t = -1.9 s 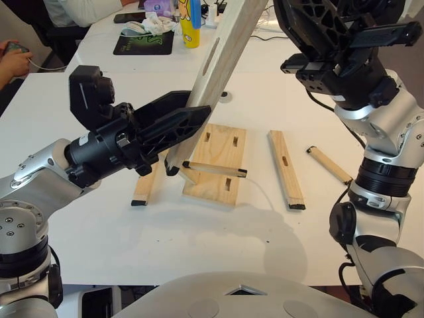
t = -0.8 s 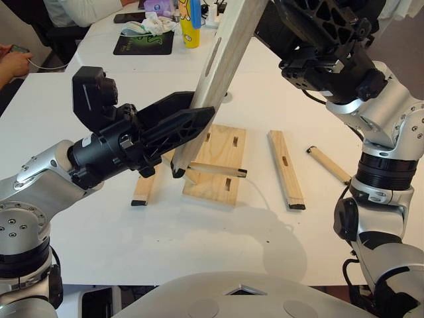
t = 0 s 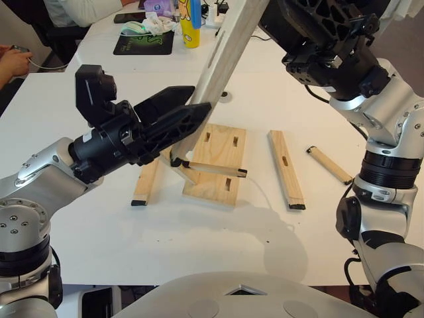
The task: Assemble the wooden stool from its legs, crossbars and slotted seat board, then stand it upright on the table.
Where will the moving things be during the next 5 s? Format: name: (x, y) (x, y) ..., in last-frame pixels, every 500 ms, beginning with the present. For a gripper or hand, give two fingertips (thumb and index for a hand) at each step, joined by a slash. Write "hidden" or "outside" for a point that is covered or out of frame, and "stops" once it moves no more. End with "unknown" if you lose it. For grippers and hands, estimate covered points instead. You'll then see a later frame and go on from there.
slotted wooden stool leg: (224, 53) (274, 60) (244, 99) (237, 127) (252, 135) (268, 146) (284, 163) (282, 168) (280, 172) (281, 171) (285, 162)
left gripper: (195, 87)/(211, 104) (174, 80)/(191, 91) (179, 88)/(196, 102) (182, 93)/(199, 108) (180, 93)/(197, 107) (173, 94)/(190, 107) (164, 96)/(181, 108) (162, 97)/(179, 108) (160, 97)/(178, 109) (158, 99)/(177, 110) (151, 101)/(172, 109)
right gripper: (246, 0)/(265, 0) (291, 28)/(286, 32) (256, 75)/(245, 85) (246, 111)/(233, 127) (272, 125)/(257, 140) (294, 136)/(280, 151) (309, 149)/(298, 168) (307, 151)/(297, 174) (305, 152)/(295, 179) (303, 153)/(299, 178) (301, 145)/(301, 168)
hand of person with phone on the left: (9, 48)/(15, 46) (9, 48)/(13, 46) (7, 46)/(13, 43) (5, 46)/(11, 42) (4, 45)/(9, 42) (5, 46)/(10, 43) (5, 46)/(9, 43) (5, 46)/(9, 43) (5, 46)/(9, 43) (4, 46)/(9, 43) (2, 44)/(7, 41)

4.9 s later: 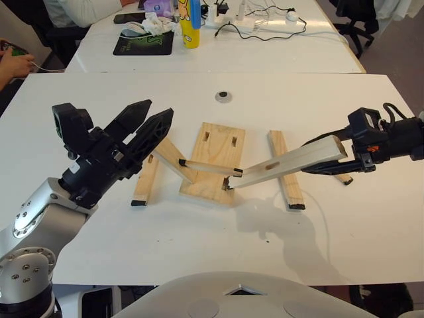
slotted wooden stool leg: (285, 164) (284, 156) (283, 150) (279, 156) (275, 162) (282, 148) (282, 133) (272, 115) (245, 85) (211, 66) (209, 50)
slotted wooden seat board: (213, 162) (213, 162) (213, 162) (212, 161) (211, 160) (215, 152) (218, 147) stops
slotted wooden stool leg: (170, 157) (170, 157) (170, 157) (170, 155) (170, 153) (184, 148) (194, 144) stops
short black-tipped wooden crossbar: (211, 168) (211, 168) (210, 167) (209, 165) (207, 163) (221, 152) (231, 145) stops
left gripper: (151, 101)/(172, 109) (148, 103)/(171, 110) (145, 105)/(169, 110) (140, 104)/(164, 108) (134, 103)/(160, 106) (132, 103)/(159, 106) (133, 105)/(159, 106) (132, 103)/(158, 103) (129, 83)/(156, 85) (132, 71)/(158, 74) (132, 76)/(158, 79)
right gripper: (301, 147)/(301, 170) (301, 138)/(300, 161) (299, 131)/(299, 155) (296, 138)/(295, 161) (293, 145)/(292, 167) (298, 131)/(299, 152) (297, 114)/(301, 134) (287, 94)/(292, 115) (270, 62)/(268, 89) (245, 45)/(240, 77) (243, 19)/(233, 52)
hand of person with phone on the right: (11, 48)/(34, 57) (12, 50)/(32, 55) (12, 52)/(30, 53) (11, 52)/(29, 52) (9, 51)/(29, 50) (10, 51)/(30, 52) (11, 50)/(31, 52) (12, 50)/(29, 51) stops

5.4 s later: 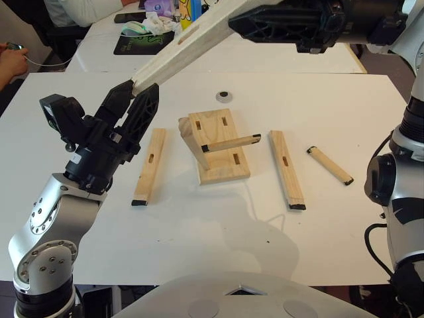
slotted wooden stool leg: (201, 35) (284, 72) (287, 121) (282, 127) (274, 129) (266, 132) (268, 133) (271, 137) (262, 142) (252, 146) (234, 116)
slotted wooden seat board: (218, 146) (218, 146) (218, 146) (218, 146) (216, 146) (214, 147) (214, 147) (210, 150) (202, 155) (198, 158) (197, 158)
slotted wooden stool leg: (194, 143) (194, 143) (194, 143) (194, 143) (188, 143) (182, 143) (182, 143) (180, 147) (169, 158) (162, 162) (159, 162)
short black-tipped wooden crossbar: (231, 143) (231, 143) (231, 143) (231, 143) (227, 145) (222, 146) (222, 146) (219, 149) (209, 156) (201, 159) (198, 160)
left gripper: (132, 80)/(157, 83) (128, 85)/(152, 88) (127, 89)/(151, 91) (129, 95)/(152, 97) (130, 96)/(153, 97) (132, 97)/(155, 97) (132, 96)/(156, 97) (132, 96)/(156, 97) (133, 97)/(157, 98) (135, 105)/(159, 106) (133, 105)/(156, 105)
right gripper: (238, 0)/(229, 23) (302, 48)/(294, 72) (299, 95)/(295, 121) (290, 103)/(292, 126) (282, 105)/(284, 128) (274, 107)/(276, 131) (276, 110)/(278, 133) (282, 117)/(284, 138) (273, 121)/(276, 142) (259, 124)/(263, 147) (247, 92)/(246, 118)
hand of person with phone on the right: (11, 50)/(27, 50) (11, 48)/(19, 46) (12, 49)/(29, 51) (11, 49)/(28, 50) (10, 46)/(27, 49) (8, 44)/(26, 49) (7, 44)/(27, 49) (6, 45)/(26, 49) (8, 50)/(27, 50) (9, 48)/(18, 46) (9, 48)/(20, 46)

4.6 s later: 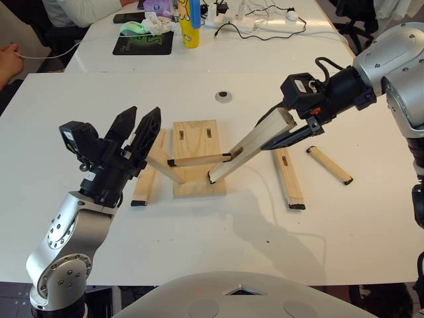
slotted wooden stool leg: (250, 146) (230, 108) (197, 72) (195, 75) (220, 104) (245, 132) (251, 144) (247, 144) (248, 143) (242, 141) (238, 139)
slotted wooden seat board: (197, 158) (197, 158) (197, 158) (197, 158) (197, 158) (197, 158) (197, 157) (198, 155) (197, 154) (195, 153) (191, 152)
slotted wooden stool leg: (161, 162) (159, 162) (159, 159) (160, 157) (160, 157) (160, 157) (159, 156) (158, 154) stops
short black-tipped wooden crossbar: (199, 160) (198, 160) (199, 160) (200, 160) (200, 160) (201, 160) (200, 159) (198, 156) (197, 154) (197, 153) (195, 151)
left gripper: (136, 107)/(159, 107) (132, 104)/(156, 104) (129, 97)/(154, 97) (130, 92)/(155, 94) (133, 93)/(156, 95) (135, 94)/(158, 96) (137, 95)/(157, 98) (138, 95)/(157, 100) (139, 93)/(158, 99) (138, 96)/(158, 101) (132, 97)/(152, 101)
right gripper: (256, 125)/(260, 148) (245, 83)/(243, 111) (215, 43)/(207, 73) (210, 47)/(202, 74) (229, 79)/(225, 103) (248, 111)/(248, 131) (254, 124)/(254, 143) (252, 125)/(251, 144) (253, 126)/(255, 147) (245, 124)/(247, 144) (239, 122)/(242, 143)
hand of person with phone on the right: (9, 48)/(16, 44) (8, 48)/(22, 46) (8, 48)/(23, 47) (8, 49)/(23, 46) (9, 49)/(24, 47) (9, 49)/(24, 47) (11, 51)/(27, 48) (13, 53)/(30, 50) (12, 53)/(29, 51) (11, 54)/(27, 51) (11, 53)/(23, 50)

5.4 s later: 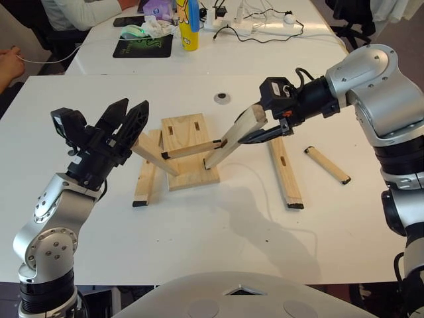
slotted wooden stool leg: (234, 138) (226, 137) (219, 135) (219, 137) (215, 132) (218, 132) (220, 133) (216, 133) (213, 132) (218, 125) (224, 120)
slotted wooden seat board: (189, 151) (189, 151) (184, 150) (183, 151) (182, 148) (184, 145) (185, 144) (183, 145) (182, 145) (185, 141) (190, 137)
slotted wooden stool leg: (153, 153) (153, 153) (148, 151) (147, 152) (146, 148) (149, 145) (149, 144) (147, 145) (147, 145) (152, 140) (157, 133)
short black-tipped wooden crossbar: (192, 150) (192, 150) (185, 146) (185, 147) (183, 145) (185, 143) (186, 142) (183, 142) (182, 142) (187, 137) (192, 131)
left gripper: (127, 99)/(147, 101) (124, 98)/(145, 99) (114, 93)/(136, 93) (110, 95)/(132, 94) (110, 91)/(132, 90) (116, 87)/(138, 88) (118, 85)/(140, 86) (114, 86)/(137, 87) (112, 88)/(136, 89) (119, 83)/(143, 86) (130, 83)/(153, 86)
right gripper: (235, 121)/(238, 142) (223, 120)/(227, 140) (216, 117)/(221, 137) (215, 119)/(219, 140) (207, 116)/(206, 136) (207, 115)/(204, 135) (209, 116)/(206, 136) (207, 117)/(203, 136) (205, 114)/(199, 134) (208, 97)/(198, 118) (221, 76)/(207, 92)
hand of person with phone on the right: (11, 52)/(19, 48) (10, 51)/(17, 48) (8, 57)/(25, 54) (8, 58)/(24, 55) (11, 57)/(29, 55) (13, 54)/(32, 53) (12, 52)/(31, 53) (10, 56)/(30, 57) (10, 60)/(29, 60) (12, 54)/(30, 52) (11, 53)/(29, 51)

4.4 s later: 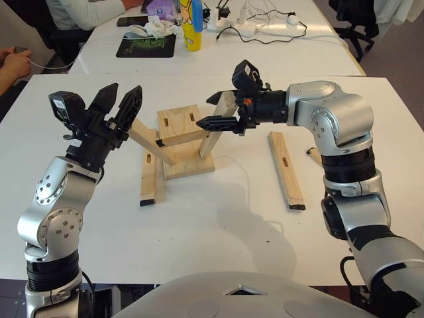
slotted wooden stool leg: (217, 126) (223, 121) (229, 116) (235, 112) (235, 112) (228, 118) (203, 133) (195, 136) stops
slotted wooden seat board: (184, 142) (189, 138) (194, 134) (198, 131) (198, 131) (196, 132) (189, 138) stops
slotted wooden stool leg: (150, 141) (156, 134) (162, 127) (166, 121) (166, 121) (159, 121) (138, 119) (133, 118) stops
short black-tipped wooden crossbar: (185, 138) (191, 132) (197, 127) (201, 123) (201, 123) (195, 125) (173, 131) (167, 133) stops
left gripper: (117, 83)/(140, 85) (128, 83)/(151, 86) (139, 83)/(161, 87) (137, 73)/(159, 75) (89, 49)/(113, 43) (67, 61)/(92, 54) (68, 65)/(93, 59) (59, 77)/(85, 70) (57, 92)/(82, 85) (59, 96)/(84, 90) (60, 93)/(85, 87)
right gripper: (206, 101)/(196, 123) (218, 80)/(205, 97) (231, 60)/(215, 71) (247, 33)/(229, 37) (276, 14)/(255, 19) (269, 58)/(242, 76) (224, 99)/(208, 128) (283, 78)/(257, 101) (336, 110)/(311, 129) (347, 153)/(330, 167) (342, 166)/(331, 175)
hand of person with phone on the right: (13, 54)/(30, 52) (11, 53)/(30, 51) (10, 52)/(29, 51) (8, 49)/(27, 50) (10, 46)/(27, 50) (13, 47)/(27, 50) (9, 46)/(23, 48) (10, 47)/(26, 48) stops
hand of person with phone on the left: (12, 50)/(17, 48) (10, 49)/(15, 47) (9, 48)/(13, 46) (6, 47)/(10, 44) (3, 46)/(7, 43) (5, 47)/(9, 43) (5, 46)/(10, 44) (7, 47)/(12, 44) (6, 47)/(11, 45) stops

